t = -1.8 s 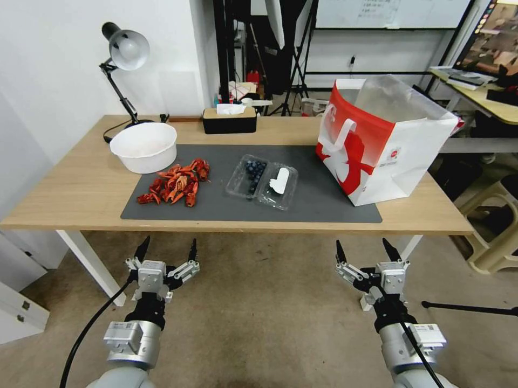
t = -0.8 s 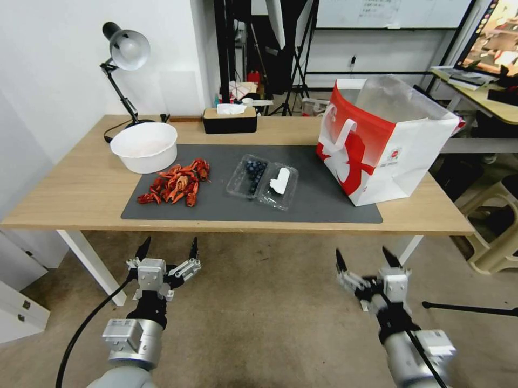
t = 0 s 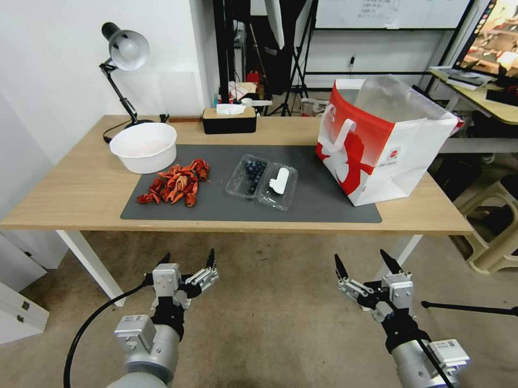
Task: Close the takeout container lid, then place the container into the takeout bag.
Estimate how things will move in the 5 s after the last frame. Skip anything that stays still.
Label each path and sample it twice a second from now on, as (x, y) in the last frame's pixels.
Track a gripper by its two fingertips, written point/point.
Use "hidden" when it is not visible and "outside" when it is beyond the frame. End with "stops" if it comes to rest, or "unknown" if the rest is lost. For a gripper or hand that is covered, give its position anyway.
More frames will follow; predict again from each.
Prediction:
robot's left gripper: (171, 254)/(213, 250) (172, 224)/(211, 220) (183, 192)/(217, 193) (211, 170)/(242, 176) (212, 167)/(242, 176) (213, 168)/(242, 178) (209, 172)/(237, 184) (207, 172)/(235, 184) (205, 175)/(232, 187) (201, 175)/(228, 187) (198, 178)/(226, 189)
robot's right gripper: (380, 251)/(337, 255) (377, 250)/(333, 256) (373, 252)/(330, 259) (376, 254)/(333, 260) (374, 257)/(332, 263) (373, 259)/(330, 265) stops

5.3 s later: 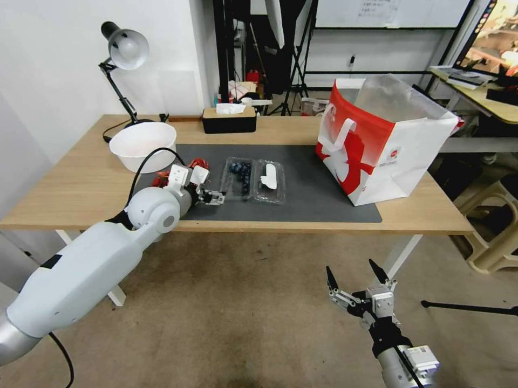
robot's left gripper: (197, 180)/(226, 191) (196, 183)/(225, 193) (185, 180)/(218, 188) (173, 206)/(211, 210) (150, 217)/(189, 214) (148, 257)/(188, 256) (155, 252)/(196, 253) (149, 249)/(190, 248) (144, 254)/(185, 251) stops
robot's right gripper: (370, 260)/(328, 267) (369, 260)/(328, 267) (367, 258)/(326, 265) (391, 247)/(345, 250) (399, 245)/(351, 246) (391, 253)/(345, 253) (378, 253)/(337, 250) (317, 219)/(297, 206) (260, 200)/(247, 175) (257, 206)/(249, 179) (262, 206)/(254, 179)

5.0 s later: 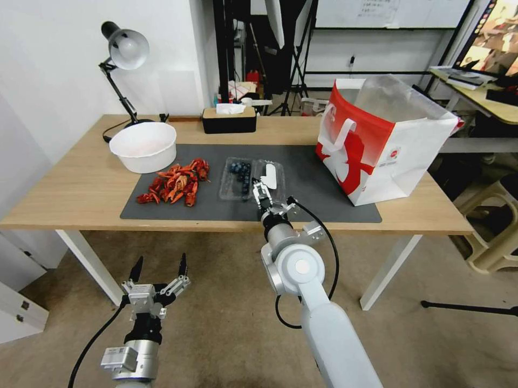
clear plastic blueberry container: (253, 180) (253, 180) (253, 180) (253, 180) (253, 179) (253, 179) (253, 179) (254, 174) (247, 172) (240, 170) (239, 172)
robot's right gripper: (262, 206)/(254, 179) (264, 204)/(257, 177) (267, 204)/(260, 177) (267, 204)/(261, 176) (268, 203)/(261, 176) (270, 202)/(263, 175) (272, 199)/(265, 172) (283, 182)/(271, 157) (275, 162)/(258, 139) (247, 161)/(230, 139) (238, 173)/(224, 150)

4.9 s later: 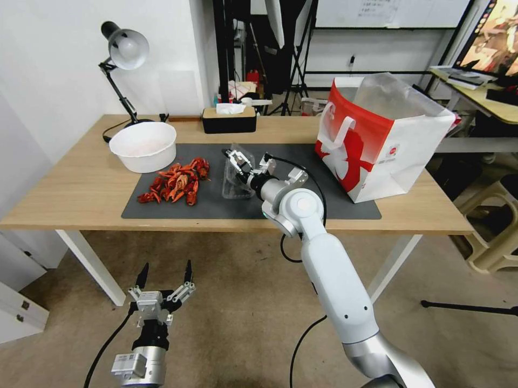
robot's left gripper: (150, 264)/(190, 261) (150, 264)/(190, 261) (152, 257)/(192, 255) (162, 233)/(199, 233) (183, 195)/(210, 184) (199, 175)/(217, 154) (212, 165)/(227, 141) (225, 169)/(241, 149) (225, 165)/(243, 149) (221, 167)/(240, 152) (219, 169)/(240, 156)
robot's right gripper: (238, 173)/(224, 150) (235, 173)/(225, 153) (234, 169)/(230, 163) (235, 171)/(235, 171) (236, 175)/(235, 175) (234, 178)/(233, 178) (232, 179)/(232, 179) (232, 181)/(232, 180) stops

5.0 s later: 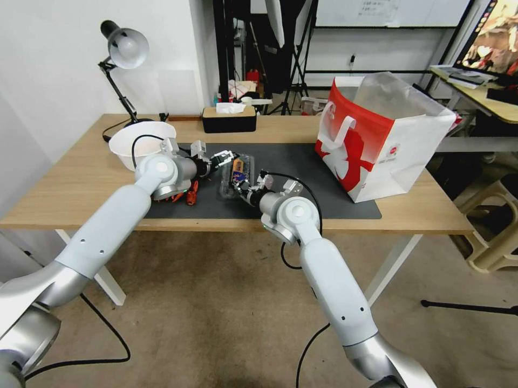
clear plastic blueberry container: (237, 176) (238, 176) (239, 176) (239, 176) (240, 176) (241, 177) (241, 178) (240, 178) (233, 179) (240, 174) (262, 140)
robot's left gripper: (219, 169)/(240, 156) (216, 173)/(237, 161) (220, 176)/(242, 165) (226, 177)/(245, 167) (233, 175)/(240, 172) (237, 175)/(237, 175) (237, 173)/(237, 173) (235, 173)/(235, 173) (227, 176)/(227, 176) (233, 171)/(233, 171) (245, 151)/(245, 151)
robot's right gripper: (232, 183)/(231, 183) (230, 184)/(229, 184) (229, 184)/(229, 184) (229, 184)/(229, 184) (228, 185)/(228, 185) (228, 186)/(228, 185) (234, 193)/(234, 193) (298, 195)/(293, 196) (331, 237)/(305, 240) (339, 252)/(302, 255) (337, 249)/(300, 251)

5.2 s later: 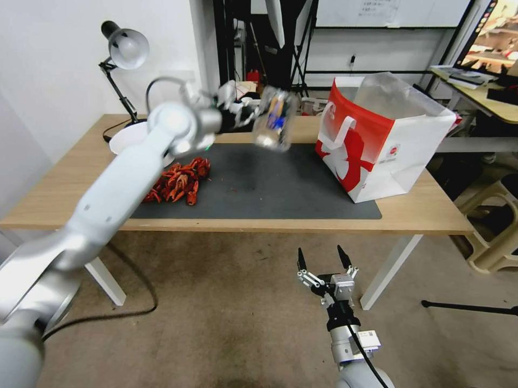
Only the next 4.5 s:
clear plastic blueberry container: (275, 119) (324, 88) (373, 57) hidden hidden hidden hidden hidden hidden hidden
robot's left gripper: (264, 117)/(264, 117) (311, 50)/(312, 50) (381, 36)/(382, 36) (377, 61)/(378, 61) (368, 57)/(391, 55) (304, 66)/(343, 67) (240, 101)/(276, 108) (174, 180)/(211, 184) (152, 220)/(191, 221) (152, 242)/(192, 240)
robot's right gripper: (337, 246)/(300, 249) (333, 248)/(295, 251) (332, 254)/(295, 258) (336, 252)/(298, 256) (335, 252)/(297, 256) (345, 248)/(306, 252) (348, 246)/(308, 249) (372, 247)/(328, 247) (369, 242)/(328, 242) (364, 238)/(326, 239)

